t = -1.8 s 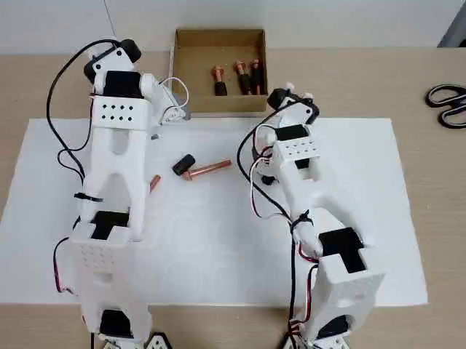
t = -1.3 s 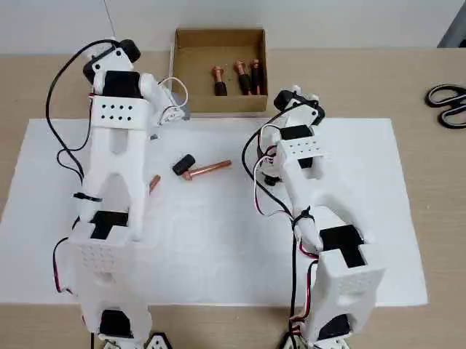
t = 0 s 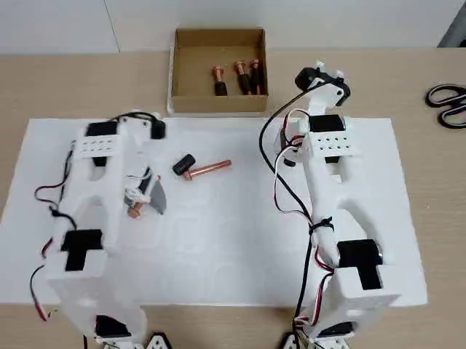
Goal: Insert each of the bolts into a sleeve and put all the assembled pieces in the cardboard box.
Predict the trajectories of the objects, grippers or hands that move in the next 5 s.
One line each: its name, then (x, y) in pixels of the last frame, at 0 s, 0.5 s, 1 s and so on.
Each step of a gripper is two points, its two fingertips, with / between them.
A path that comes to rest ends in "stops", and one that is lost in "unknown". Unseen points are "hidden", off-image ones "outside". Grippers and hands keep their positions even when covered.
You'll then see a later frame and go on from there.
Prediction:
copper bolt: (145, 196) (147, 194) (150, 184) (161, 210) (172, 236) (181, 257) (181, 257) (181, 257) (181, 257) (182, 259) (183, 262)
black sleeve: (290, 158) (291, 161) (285, 161) (278, 162) (271, 163) (265, 164) hidden hidden hidden hidden hidden
left gripper: (162, 214)/(128, 206) (149, 206)/(138, 201) (153, 196)/(141, 193) (158, 210)/(147, 206) (163, 223)/(154, 220) (166, 231)/(158, 228) (163, 213)/(155, 213) (160, 206)/(151, 209) (153, 240)/(143, 246) (149, 264)/(139, 273) (147, 282)/(137, 293)
right gripper: (282, 154)/(298, 153) (282, 157)/(299, 156) (277, 156)/(293, 156) (269, 158)/(285, 157) (262, 160)/(278, 158) (257, 160)/(274, 158) (263, 151)/(280, 149) (267, 144)/(284, 141) (264, 139)/(280, 136) (261, 136)/(277, 133) (258, 134)/(274, 131)

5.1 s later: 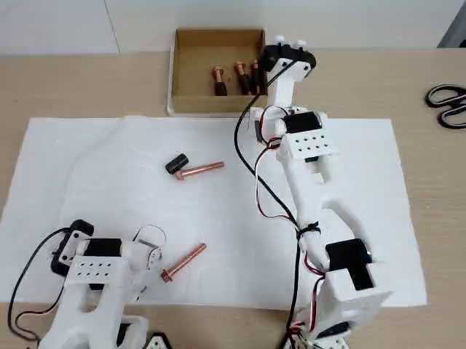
copper bolt: (183, 262) (183, 260) (190, 245) (194, 236) (194, 236) (194, 236) (195, 240) (191, 195) (210, 157) (211, 101) (232, 85)
copper bolt: (199, 170) (199, 169) (202, 160) (203, 155) (203, 155) (203, 155) (203, 155) (203, 155) hidden (203, 155) (203, 155)
black sleeve: hidden hidden hidden hidden hidden hidden hidden hidden hidden (261, 161) (258, 151)
black sleeve: (176, 164) (176, 162) (180, 154) (182, 150) (182, 150) (182, 150) (182, 150) hidden hidden (182, 150) hidden
white paper sheet: (175, 211) (175, 210) (180, 207) (184, 206) stops
left gripper: (147, 285)/(136, 297) (147, 282)/(137, 296) (178, 243)/(156, 261) (198, 232)/(170, 236) (197, 254)/(171, 233) (197, 246)/(183, 233) (195, 246)/(186, 237) (186, 200)/(182, 190) (209, 152)/(202, 153) (217, 95)/(204, 98) (238, 81)/(225, 83)
right gripper: (258, 134)/(274, 131) (250, 142)/(266, 139) (248, 146)/(264, 143) (250, 146)/(267, 143) (254, 145)/(270, 142) (253, 145)/(269, 142) (252, 145)/(268, 142) (288, 143)/(305, 142) (340, 142)/(358, 143) (274, 162)/(291, 158) (248, 155)/(267, 149)

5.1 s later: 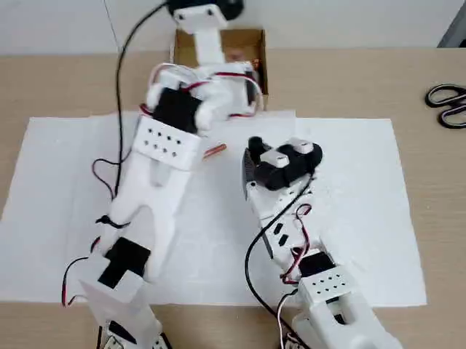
copper bolt: (237, 84) (257, 96) (261, 99) (263, 100) (268, 103) (275, 102) (271, 100) (269, 96) (272, 91) (279, 89) (292, 81)
black sleeve: (257, 148) (270, 147) (271, 144) (270, 141) (271, 142) (271, 141) (272, 139) (272, 138) hidden hidden hidden
left gripper: (244, 80)/(231, 82) (263, 92)/(251, 94) (268, 95)/(255, 96) (269, 97)/(256, 97) (275, 100)/(262, 101) (291, 99)/(267, 101) (289, 99)/(264, 99) (278, 99)/(263, 99) (280, 98)/(266, 98) (287, 97)/(273, 98) (299, 90)/(285, 91)
right gripper: (247, 152)/(266, 146) (259, 147)/(278, 143) (260, 144)/(280, 140) (259, 142)/(279, 138) (260, 142)/(279, 139) (261, 142)/(280, 138) (261, 140)/(281, 137) (263, 132)/(283, 126) (268, 119)/(288, 109) (275, 115)/(295, 106) (285, 101)/(306, 95)

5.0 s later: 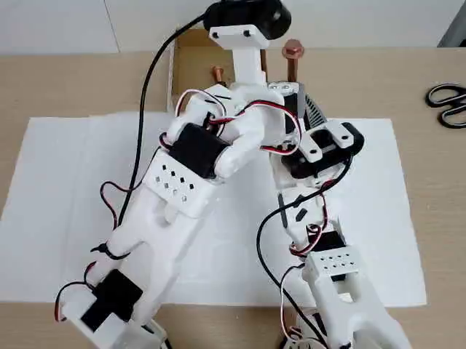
copper bolt: (292, 81) (293, 99) (294, 81) (261, 49) (213, 32) (221, 58) (223, 69) (224, 76) stops
black sleeve: hidden hidden hidden (261, 52) (216, 36) (224, 62) (227, 76) (229, 84) stops
white paper sheet: (184, 206) (184, 206) (184, 206) (186, 207) (190, 209) (193, 209) stops
left gripper: (299, 90)/(285, 91) (301, 99)/(286, 100) (260, 125)/(245, 127) (235, 160)/(220, 160) (236, 190)/(222, 185) (236, 190)/(222, 186) (230, 186)/(215, 182) (220, 185)/(207, 178) (206, 191)/(198, 174) (193, 196)/(188, 170) (173, 203)/(172, 171)
right gripper: (285, 101)/(306, 95) (287, 92)/(305, 85) (286, 80)/(304, 79) (252, 53)/(270, 53) (206, 37)/(225, 31) (218, 59)/(237, 54) (228, 70)/(251, 64) (240, 81)/(265, 74) (253, 91)/(279, 85) (267, 101)/(293, 95) (266, 111)/(287, 102)

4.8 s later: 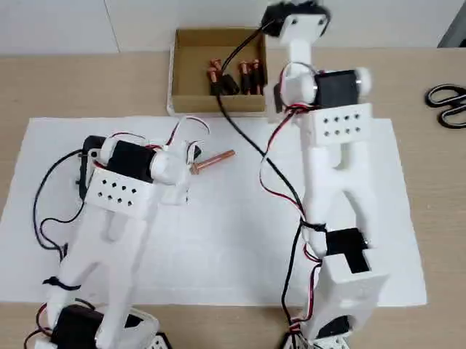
copper bolt: (212, 161) (212, 161) (212, 161) (212, 161) (212, 161) (215, 165) (219, 170) (223, 174) (224, 175) (224, 172) (229, 165)
white paper sheet: (194, 209) (194, 209) (194, 209) (194, 209) (194, 209) (194, 209) (194, 209) (194, 209) (194, 209) (200, 208) (209, 206)
left gripper: (184, 199)/(183, 167) (157, 209)/(155, 177) (129, 218)/(127, 187) (161, 195)/(153, 166) (192, 172)/(180, 145) (207, 168)/(191, 144) (217, 168)/(199, 147) (227, 169)/(207, 150) (228, 180)/(208, 161) (227, 181)/(213, 165) (230, 173)/(221, 162)
right gripper: (275, 108)/(301, 102) (253, 116)/(268, 103) (230, 124)/(234, 105) (251, 120)/(265, 106) (271, 115)/(295, 107) (277, 114)/(303, 106) (279, 113)/(305, 105) (281, 113)/(307, 104) (284, 111)/(310, 101) (286, 110)/(311, 100) (285, 108)/(311, 97)

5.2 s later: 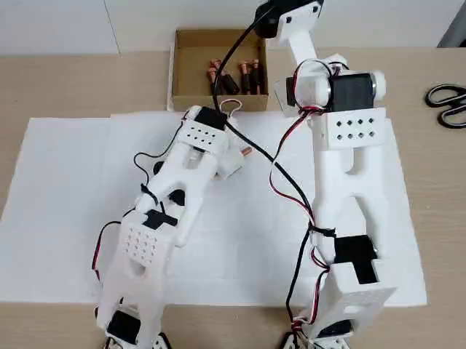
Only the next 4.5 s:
copper bolt: (232, 163) (257, 163) (255, 133) (209, 129) (153, 132) (144, 133) (149, 134) (154, 138) (165, 148) (193, 146)
black sleeve: hidden hidden (227, 164) (227, 164) (227, 164) (226, 165) (222, 164) (214, 160) (205, 154) hidden
white paper sheet: (213, 206) (230, 209) (230, 209) (230, 209) (230, 209) (229, 210) (225, 210) (217, 208) (210, 206) (211, 207)
left gripper: (233, 170)/(224, 160) (255, 169)/(249, 159) (243, 135)/(245, 125) (197, 129)/(202, 120) (142, 130)/(150, 122) (134, 131)/(142, 122) (139, 132)/(147, 123) (143, 135)/(152, 127) (154, 143)/(163, 136) (185, 142)/(195, 137)
right gripper: (285, 108)/(310, 96) (285, 108)/(310, 96) (301, 103)/(327, 95) (273, 115)/(298, 114) (233, 131)/(258, 138) (215, 150)/(238, 161) (214, 155)/(232, 169) (210, 152)/(223, 165) (202, 145)/(214, 159) (271, 112)/(286, 117)

